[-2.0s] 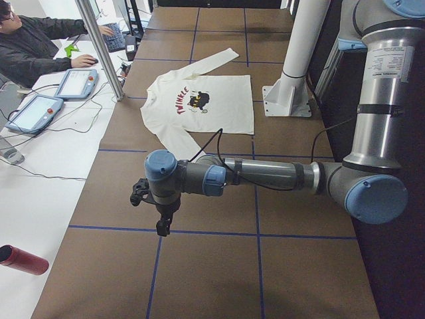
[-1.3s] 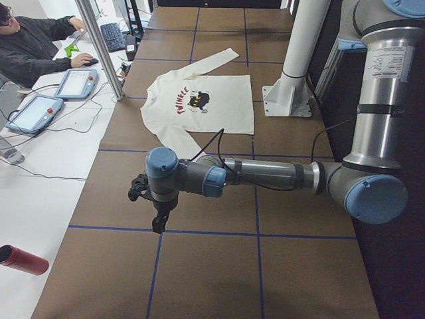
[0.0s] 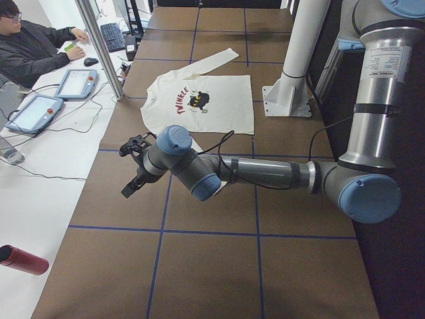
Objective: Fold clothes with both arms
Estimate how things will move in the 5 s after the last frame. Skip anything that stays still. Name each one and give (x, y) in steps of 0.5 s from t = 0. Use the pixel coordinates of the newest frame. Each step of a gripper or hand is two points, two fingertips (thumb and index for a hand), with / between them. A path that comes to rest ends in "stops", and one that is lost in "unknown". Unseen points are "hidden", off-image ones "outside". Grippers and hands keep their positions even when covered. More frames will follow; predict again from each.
robot's right gripper: (199, 9)/(196, 4) (208, 26)/(207, 22) (219, 43)/(220, 40) (225, 46)/(226, 43) (228, 48)/(228, 44) (228, 50)/(229, 46) (229, 51)/(229, 48) (228, 50)/(228, 50) (221, 48)/(221, 48) (205, 49)/(205, 49) (187, 45)/(187, 45)

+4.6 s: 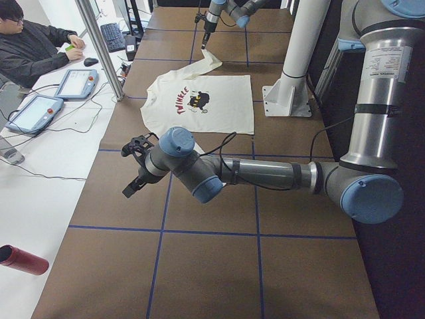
robot's left gripper: (128, 194)/(147, 179) (128, 195)/(147, 179) (129, 196)/(147, 180) (130, 197)/(148, 182) (130, 197)/(148, 182) (130, 198)/(148, 182) (130, 198)/(148, 183) (139, 182)/(156, 168) (177, 175)/(190, 159) (200, 179)/(212, 165) (213, 181)/(225, 169)
robot's right gripper: (203, 49)/(203, 49) (186, 44)/(186, 44) (172, 51)/(172, 51) (175, 87)/(175, 87) (176, 102)/(177, 102) (174, 106)/(175, 105) (170, 105)/(173, 97) (168, 83)/(171, 73) (174, 58)/(173, 50) (185, 40)/(181, 33) (189, 36)/(185, 29)

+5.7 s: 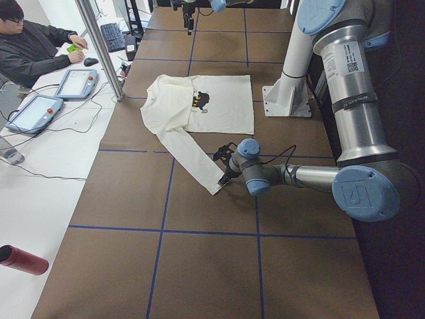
cream long-sleeved shirt: (195, 116) (195, 116) (195, 114) (194, 111) (195, 108) (196, 106) stops
robot's left gripper: (220, 185)/(230, 176) (224, 181)/(224, 181) (201, 173)/(201, 173) (170, 142)/(170, 142) (157, 100)/(157, 99) (163, 69)/(163, 69) (182, 76)/(182, 76) (185, 77)/(185, 77) (185, 73)/(186, 72) (185, 73)/(189, 65) (174, 80)/(182, 70)
robot's right gripper: (189, 36)/(186, 29) (189, 36)/(186, 29) (190, 36)/(186, 29) (189, 36)/(186, 29) (189, 35)/(185, 28) (189, 34)/(185, 27) (189, 34)/(185, 27) (189, 34)/(185, 27) (189, 34)/(185, 27) (189, 35)/(185, 28) (190, 44)/(187, 38)

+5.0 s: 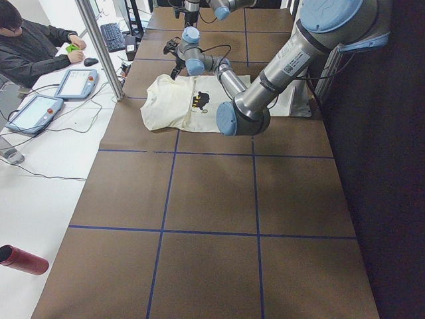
hand on the right: (78, 46)/(83, 49) (77, 46)/(83, 49) (77, 45)/(82, 48) (75, 43)/(80, 45) (73, 41)/(77, 43) (71, 40)/(75, 41) stops
robot's left gripper: (174, 79)/(182, 69) (179, 96)/(187, 84) (208, 104)/(209, 89) (230, 115)/(229, 105) (243, 128)/(242, 119) (250, 133)/(248, 125) (250, 135)/(249, 128) (252, 135)/(251, 129) (251, 132)/(251, 132) (252, 129)/(251, 129) (252, 123)/(252, 123)
robot's right gripper: (190, 44)/(186, 37) (200, 53)/(199, 47) (224, 56)/(225, 52) (236, 62)/(239, 59) (238, 64)/(241, 60) (239, 65)/(242, 61) (239, 65)/(242, 61) (239, 65)/(243, 61) (240, 66)/(243, 62) (244, 70)/(248, 66) (248, 74)/(251, 70)

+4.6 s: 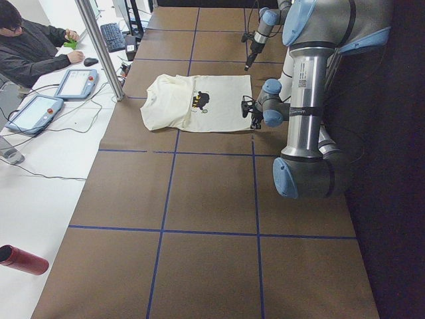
robot's left gripper: (252, 128)/(252, 128) (252, 123)/(252, 123) (252, 121)/(252, 121) (252, 121)/(252, 121) (252, 121)/(252, 121) (252, 121)/(252, 121) (252, 121)/(252, 121) (254, 113)/(254, 113) (264, 86)/(264, 86) (253, 85)/(253, 85) (226, 90)/(226, 90)
robot's right gripper: (245, 70)/(248, 67) (248, 74)/(251, 70) (249, 77)/(251, 73) (249, 77)/(251, 74) (249, 78)/(251, 75) (249, 78)/(250, 75) (249, 76)/(249, 76) (247, 71)/(247, 71) (253, 52)/(253, 52) (248, 45)/(248, 45) (224, 41)/(224, 41)

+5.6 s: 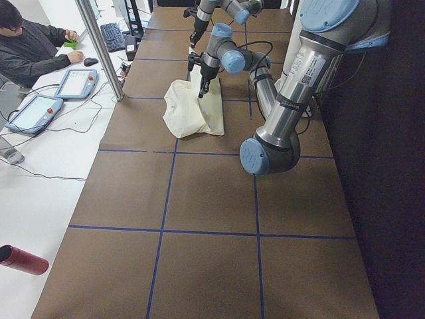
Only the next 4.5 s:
robot's left gripper: (201, 97)/(201, 97) (181, 114)/(181, 114) (173, 125)/(173, 125) (172, 125)/(174, 120) (185, 123)/(190, 112) (204, 130)/(206, 121) (215, 135)/(216, 128) (220, 135)/(220, 129) (222, 135)/(222, 132) (221, 133)/(221, 133)
robot's right gripper: (193, 48)/(193, 48) (177, 66)/(177, 66) (176, 72)/(176, 72) (174, 74)/(177, 70) (173, 71)/(178, 63) stops

